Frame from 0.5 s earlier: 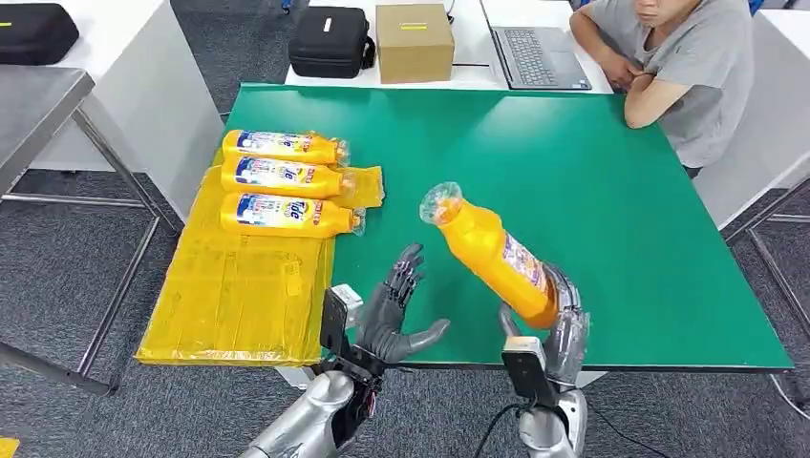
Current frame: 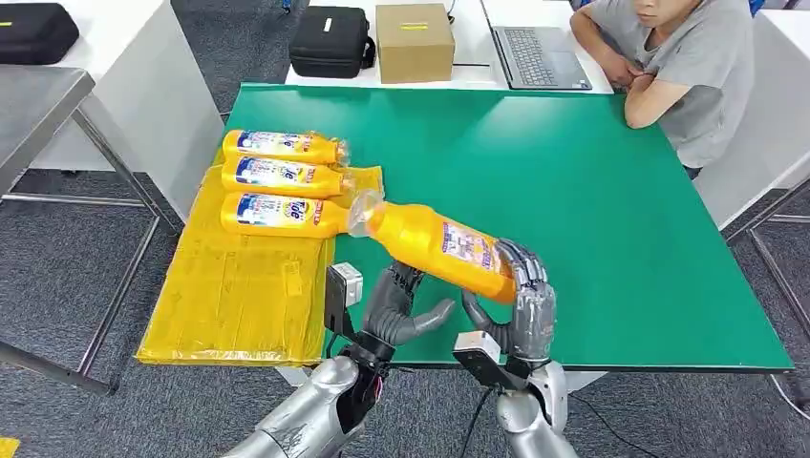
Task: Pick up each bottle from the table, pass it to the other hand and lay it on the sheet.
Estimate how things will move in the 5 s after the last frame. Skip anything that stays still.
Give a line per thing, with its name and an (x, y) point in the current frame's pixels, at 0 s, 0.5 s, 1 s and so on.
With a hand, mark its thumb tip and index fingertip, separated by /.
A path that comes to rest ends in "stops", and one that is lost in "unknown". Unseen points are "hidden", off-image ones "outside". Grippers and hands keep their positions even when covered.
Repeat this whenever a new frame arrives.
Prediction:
orange detergent bottle: (439, 248) (421, 252) (402, 256) (425, 263) (430, 261) (420, 250) (393, 245) (389, 242) (389, 240) (389, 240) (358, 225)
left robot hand: (452, 302)/(423, 245) (442, 297)/(406, 241) (432, 291)/(389, 237) (433, 293)/(403, 249) (442, 296)/(418, 261) (446, 288)/(419, 249) (436, 261)/(400, 217) (433, 255)/(398, 213) (432, 254)/(400, 214) (429, 252)/(401, 211) (389, 244)/(339, 209)
right robot hand: (466, 294)/(497, 244) (449, 300)/(477, 249) (432, 307)/(457, 254) (451, 307)/(478, 262) (455, 305)/(483, 259) (442, 301)/(474, 252) (415, 301)/(449, 254) (406, 305)/(445, 254) (401, 311)/(448, 255) (399, 319)/(454, 258) (410, 331)/(466, 272)

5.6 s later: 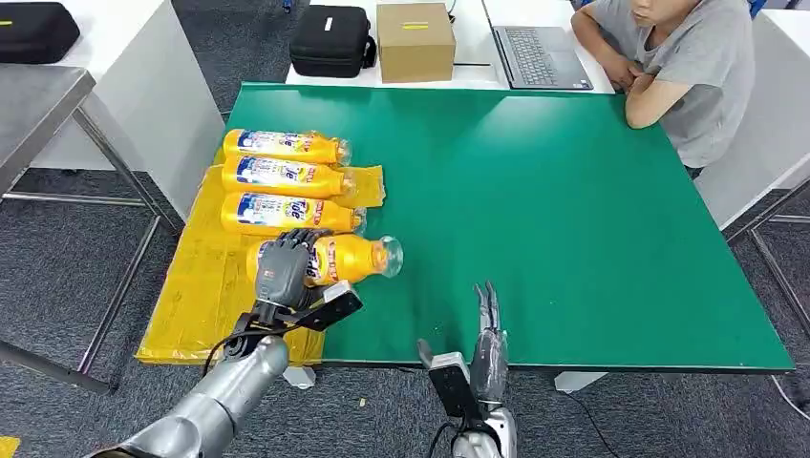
orange detergent bottle: (321, 259) (309, 268) (302, 272) stops
left robot hand: (316, 277)/(325, 233) (306, 286)/(323, 243) (298, 290)/(317, 247) (293, 289)/(314, 248) (297, 289)/(321, 242) (306, 292)/(332, 239) (314, 296)/(337, 239) (327, 311)/(357, 259) (320, 286)/(329, 244) (314, 261)/(300, 229) (310, 245)/(283, 220)
right robot hand: (421, 340)/(477, 286) (424, 342)/(480, 287) (425, 345)/(481, 291) (424, 347)/(480, 292) (426, 347)/(480, 292) (429, 345)/(485, 290) (434, 344)/(489, 290) (438, 343)/(495, 291) (459, 321)/(517, 273) (480, 299)/(540, 255) (492, 286)/(553, 244)
human hand: (638, 70)/(629, 89) (635, 70)/(626, 89) (634, 70)/(626, 89) (633, 72)/(624, 91) (634, 72)/(625, 91) (634, 72)/(625, 91) (635, 72)/(626, 91) (635, 70)/(626, 89) (610, 67)/(600, 74) (584, 64)/(574, 60) (568, 62)/(558, 52)

